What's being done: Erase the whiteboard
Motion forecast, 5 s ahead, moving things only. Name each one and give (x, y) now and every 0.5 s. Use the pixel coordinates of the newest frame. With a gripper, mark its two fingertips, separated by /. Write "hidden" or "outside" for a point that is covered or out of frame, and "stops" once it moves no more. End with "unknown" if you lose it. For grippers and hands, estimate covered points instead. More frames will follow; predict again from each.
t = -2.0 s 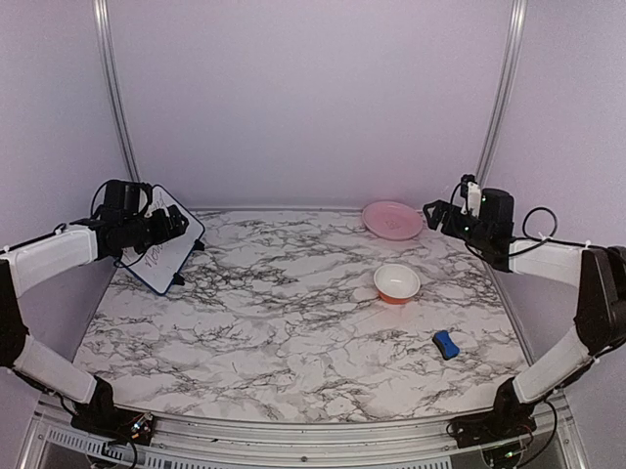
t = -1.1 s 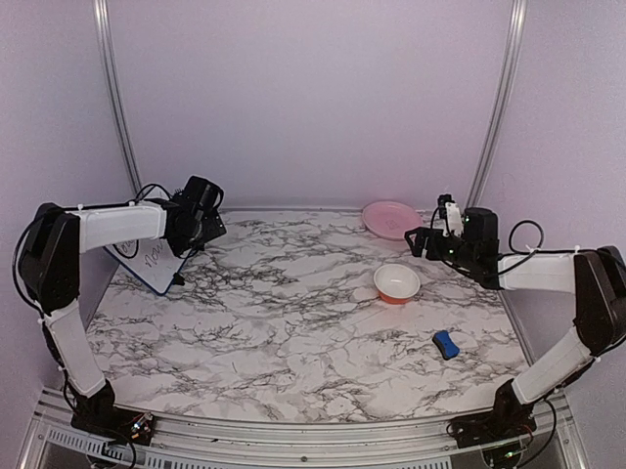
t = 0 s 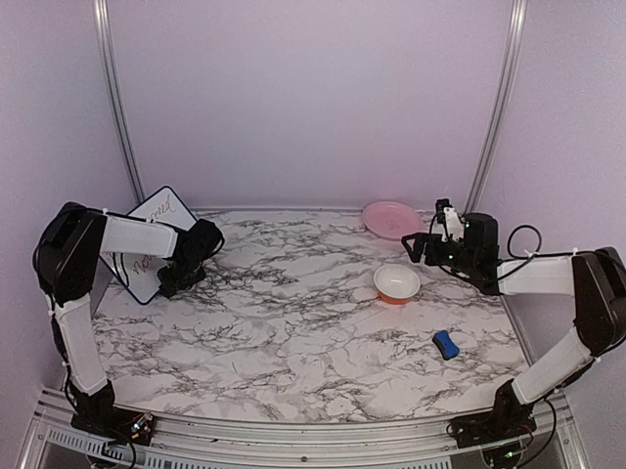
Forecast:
blue-framed whiteboard: (155, 244) (155, 244) (155, 244) (167, 243) (208, 244) (261, 254) (269, 257) (269, 257) (269, 257) (269, 259) (267, 273)
robot's left gripper: (168, 287)/(186, 278) (151, 292)/(168, 281) (157, 294)/(169, 285) (163, 293)/(167, 291) (201, 301)/(205, 299) (253, 317)/(257, 315) (260, 322)/(282, 313) (228, 266)/(267, 247) (176, 232)/(211, 209) (153, 220)/(186, 196) (161, 217)/(194, 200)
robot's right gripper: (402, 240)/(428, 240) (399, 243)/(424, 243) (397, 243)/(422, 243) (396, 243)/(420, 242) (388, 245)/(411, 243) (357, 268)/(382, 260) (349, 273)/(372, 265) (318, 285)/(341, 272) (309, 296)/(324, 288) (309, 296)/(315, 293) (319, 306)/(322, 304)

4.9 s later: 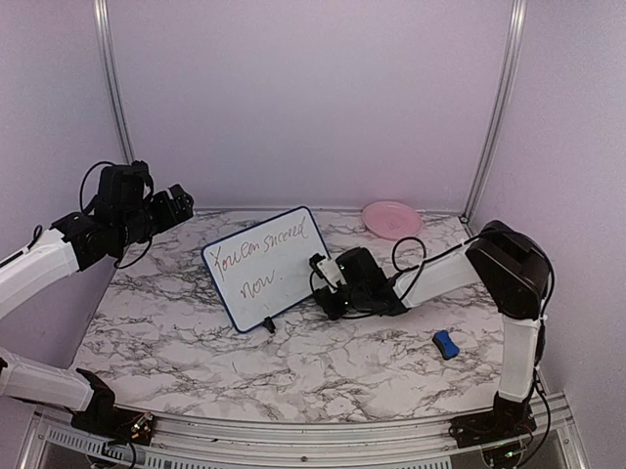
blue-framed whiteboard: (269, 267) (255, 312) (249, 320) stops
blue eraser: (446, 344) (446, 344) (446, 344) (446, 344) (446, 344) (428, 350) (365, 347) (359, 346) (359, 346) (320, 310) (254, 323)
robot's left gripper: (158, 218)/(192, 200) (175, 220)/(208, 207) (182, 224)/(214, 212) (195, 234)/(226, 225) (199, 230)/(229, 222) (199, 230)/(229, 221) (200, 235)/(230, 226) (197, 240)/(227, 232) (202, 247)/(226, 240) (214, 275)/(224, 272) (218, 285)/(221, 284)
robot's right gripper: (317, 301)/(319, 299) (312, 331)/(314, 328) (317, 336)/(330, 318) (399, 322)/(425, 316) (426, 337)/(459, 337) (418, 347)/(429, 347) (356, 344)/(368, 338) (352, 351)/(364, 342) (356, 348)/(363, 343) (318, 313)/(323, 306) (245, 327)/(249, 318)

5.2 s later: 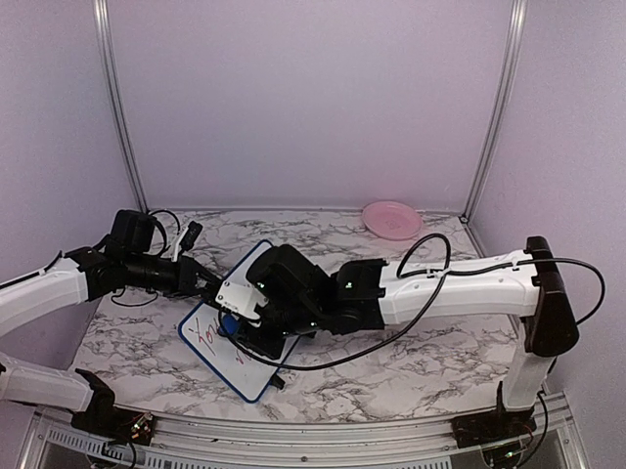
blue eraser: (233, 327) (210, 317) (198, 323) (207, 338) (209, 344) (198, 339) (228, 364) (214, 342) (220, 324) (213, 326) (226, 307)
robot's right gripper: (236, 335)/(240, 326) (213, 326)/(218, 317) (199, 329)/(204, 321) (220, 349)/(225, 341) (208, 342)/(213, 333) (200, 334)/(204, 326) (236, 368)/(240, 360) (217, 336)/(222, 328) (228, 325)/(234, 318) (211, 342)/(216, 335) (238, 303)/(244, 297)

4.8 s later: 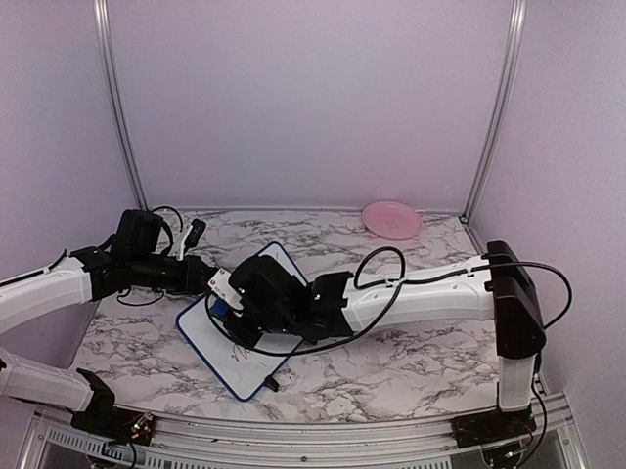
blue eraser: (222, 312) (233, 298) (232, 301) (252, 280) (252, 282) (269, 271) (256, 287) (270, 277) (283, 267) (271, 262) (284, 252)
robot's right gripper: (226, 318)/(232, 311) (235, 306)/(241, 300) (233, 311)/(238, 304) (252, 289)/(258, 283) (252, 290)/(258, 285) (272, 275)/(278, 270) (253, 298)/(258, 292) (274, 281)/(279, 276) (280, 278)/(286, 273) (274, 264)/(279, 259) (284, 261)/(290, 256)

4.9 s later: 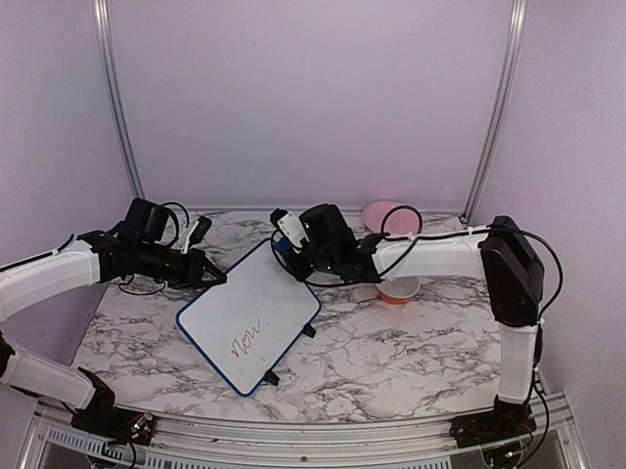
blue-framed whiteboard: (249, 316) (249, 315) (249, 314) (248, 312) (247, 308) (246, 306) (246, 305) stops
blue eraser: (285, 249) (278, 266) (273, 251) (278, 255) (274, 252) (274, 249) (260, 270) (250, 323) (233, 337) (251, 311) (242, 325)
robot's right gripper: (284, 257)/(289, 252) (277, 276)/(282, 271) (272, 254)/(277, 250) (280, 272)/(286, 268) (271, 270)/(276, 266) (276, 255)/(281, 250) (262, 262)/(267, 257) (254, 337)/(258, 330) (235, 347)/(238, 340) (256, 313)/(261, 308) (233, 353)/(236, 345)

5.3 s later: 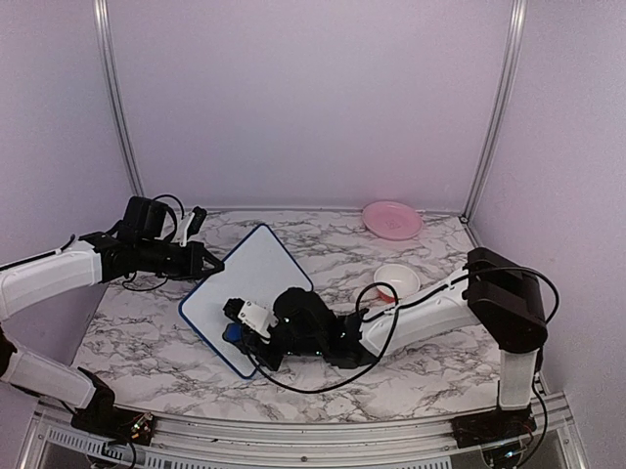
blue eraser: (235, 336) (253, 305) (243, 318) (245, 313) (238, 328) (245, 314) (250, 297) (240, 304) (255, 287) (238, 311) (261, 290)
robot's right gripper: (238, 341)/(242, 334) (256, 306)/(261, 301) (242, 330)/(246, 324) (253, 301)/(257, 296) (236, 326)/(240, 319) (255, 312)/(259, 306) (255, 297)/(260, 292) (239, 311)/(244, 305) (259, 287)/(264, 282) (238, 318)/(242, 312) (262, 296)/(266, 291)

